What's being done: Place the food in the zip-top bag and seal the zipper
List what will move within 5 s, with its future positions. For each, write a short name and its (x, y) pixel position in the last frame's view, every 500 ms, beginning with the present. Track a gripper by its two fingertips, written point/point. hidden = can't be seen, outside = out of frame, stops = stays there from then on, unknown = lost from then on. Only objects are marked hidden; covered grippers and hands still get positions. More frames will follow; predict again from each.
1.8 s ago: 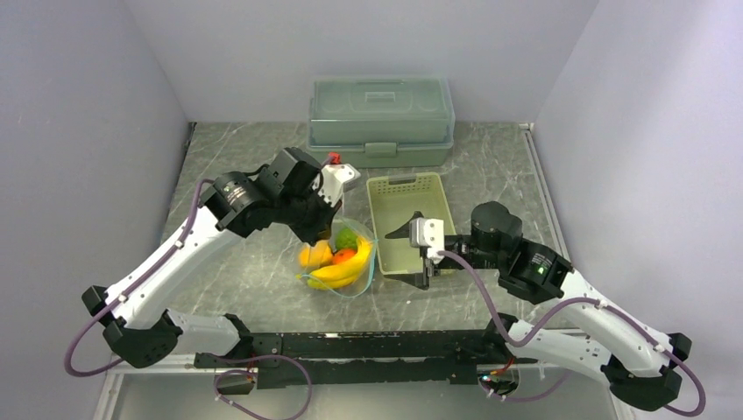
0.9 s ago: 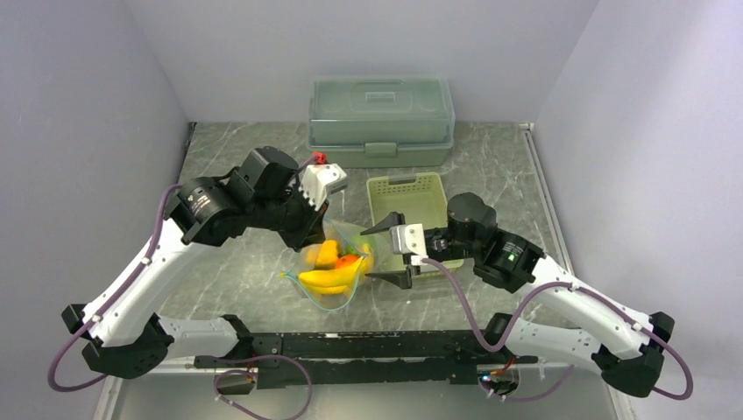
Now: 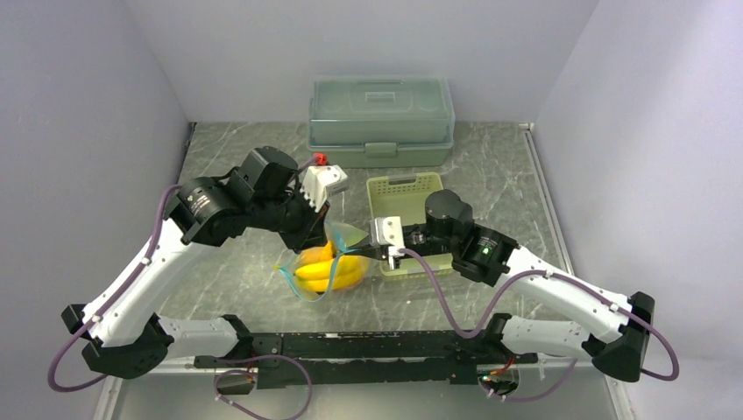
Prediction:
clear zip-top bag with food: (329, 262) (344, 257) (355, 250) (354, 241) (329, 236) (329, 244) (327, 248) (326, 245) (321, 254) stops
robot's left gripper: (327, 242)/(327, 242) (312, 231)/(324, 246) (304, 219)/(325, 236) (310, 223)/(335, 223) (314, 225)/(341, 209) (305, 221)/(331, 199) (310, 231)/(337, 208) (302, 235)/(330, 208) (305, 247)/(332, 218) (310, 252)/(324, 235) (319, 241)/(319, 241)
robot's right gripper: (345, 252)/(345, 252) (354, 240)/(354, 240) (359, 226)/(359, 226) (354, 215)/(354, 214) (332, 209)/(332, 208) (329, 224)/(329, 224) (329, 221)/(329, 221) (328, 221)/(328, 221) (324, 233)/(324, 232) (326, 245)/(326, 245) (330, 254)/(331, 251)

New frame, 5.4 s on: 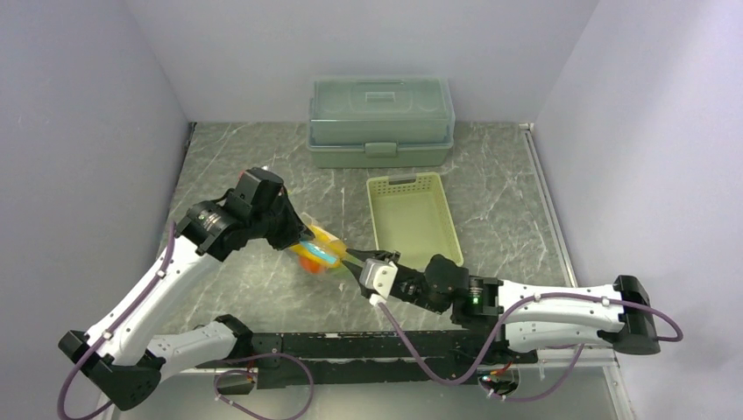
clear zip-top bag with food: (324, 249) (327, 238) (333, 236) (340, 242) (343, 251) (338, 260) (339, 276) stops
robot's left gripper: (313, 235)/(313, 235) (314, 226)/(314, 226) (322, 228)/(322, 228) (333, 239)/(333, 239) (333, 247)/(333, 247) (328, 257)/(328, 257) (328, 267)/(328, 267) stops
robot's right gripper: (342, 260)/(345, 251) (365, 244)/(368, 234) (400, 198)/(405, 190) (370, 213)/(386, 179) (358, 253)/(354, 219) (371, 242)/(372, 206) (364, 236)/(363, 199) (358, 231)/(353, 202) (352, 232)/(348, 214) (353, 232)/(351, 223) (358, 230)/(358, 230)

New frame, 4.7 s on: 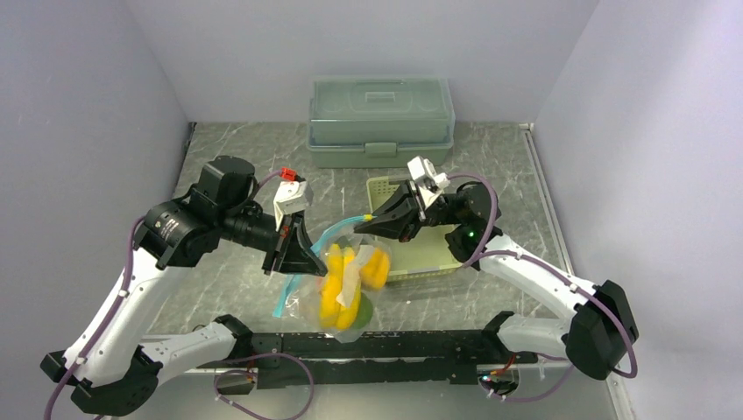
clear zip-top bag with food: (338, 278) (340, 270) (343, 266) (342, 276) (339, 284) (336, 286) (334, 285) (334, 284) (339, 278) (346, 269) (348, 262)
robot's left gripper: (326, 271)/(326, 271) (325, 260)/(325, 268) (322, 235)/(327, 255) (329, 220)/(336, 243) (339, 225)/(343, 245) (342, 228)/(346, 244) (346, 233)/(347, 242) (347, 240)/(347, 240) (347, 238)/(347, 238) (345, 240)/(345, 240) (337, 240)/(337, 240)
robot's right gripper: (354, 228)/(353, 228) (360, 231)/(360, 230) (360, 229)/(360, 228) (355, 244)/(355, 244) (347, 255)/(347, 255) (345, 256)/(345, 256) (343, 254)/(343, 253) (342, 253)/(342, 253) (348, 245)/(348, 245) (356, 237)/(356, 237) (362, 228)/(362, 228)

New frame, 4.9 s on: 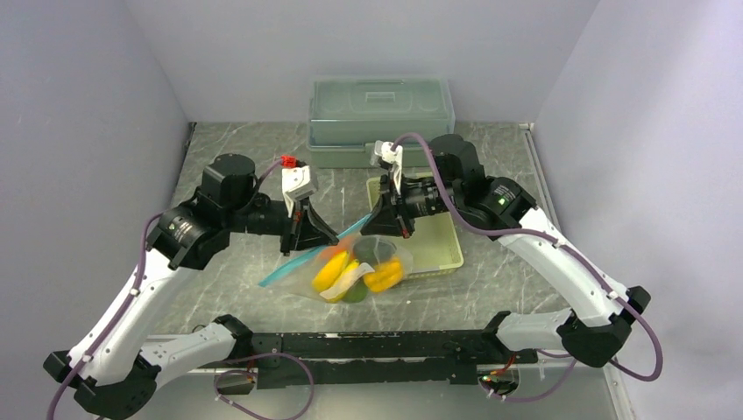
clear zip-top bag with food: (346, 263) (365, 250) (384, 236) (396, 225) (408, 215) (411, 207) (411, 201) (401, 211) (387, 223) (370, 230) (356, 232)
robot's left gripper: (338, 240)/(338, 240) (336, 240)/(336, 240) (335, 237)/(335, 237) (334, 236)/(334, 236) (333, 235)/(333, 235) (328, 234)/(332, 248) (321, 224)/(330, 247) (316, 207)/(330, 235) (317, 199)/(332, 227) (321, 194)/(335, 224) (328, 204)/(340, 232)
robot's right gripper: (361, 229)/(361, 229) (376, 215)/(376, 215) (399, 194)/(399, 194) (420, 177)/(421, 177) (433, 168)/(433, 168) (439, 161)/(439, 161) (436, 163)/(436, 163) (426, 171)/(426, 171) (397, 187)/(398, 187) (376, 196)/(376, 196) (367, 195)/(367, 195)

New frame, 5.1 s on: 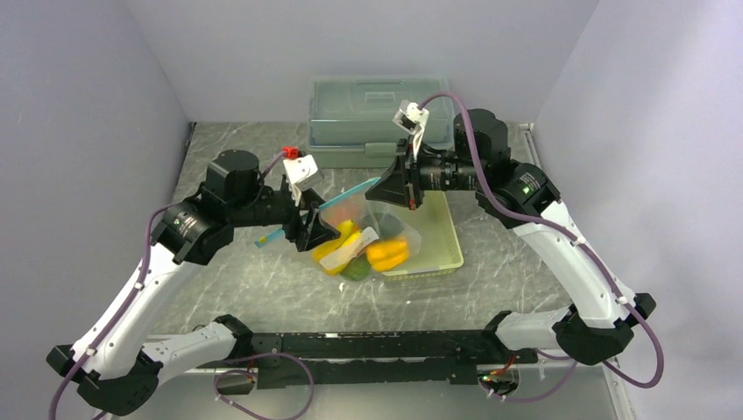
clear zip-top bag with food: (354, 232) (355, 231) (351, 230) (340, 222) (329, 214) (300, 195) (294, 202) (299, 211) (310, 224) (313, 234) (309, 236)
robot's left gripper: (328, 206)/(340, 233) (330, 216)/(335, 228) (332, 223)/(332, 223) (328, 218)/(328, 218) (319, 204)/(319, 204) (295, 180)/(295, 180) (284, 173)/(284, 173) (300, 190)/(300, 190) (322, 215)/(322, 215) (317, 244)/(317, 244) (310, 237)/(310, 237)
robot's right gripper: (366, 194)/(366, 193) (360, 194)/(360, 194) (359, 198)/(359, 198) (364, 198)/(372, 185) (384, 196)/(402, 177) (394, 206)/(417, 190) (397, 208)/(420, 193) (400, 208)/(425, 193) (401, 210)/(425, 195) stops

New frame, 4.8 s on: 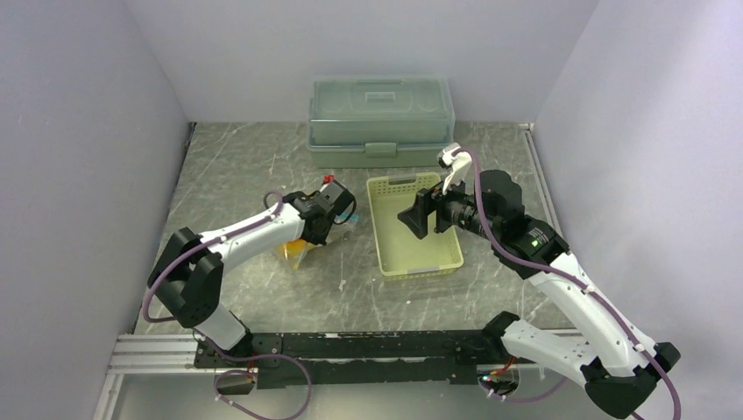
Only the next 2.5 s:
robot's left gripper: (308, 237)/(308, 237) (318, 242)/(332, 250) (329, 257)/(345, 268) (338, 246)/(358, 258) (317, 230)/(350, 250) (285, 214)/(321, 227)
robot's right gripper: (399, 214)/(423, 198) (399, 215)/(423, 200) (406, 214)/(433, 200) (413, 213)/(446, 201) (420, 214)/(453, 207) (442, 207)/(477, 212)

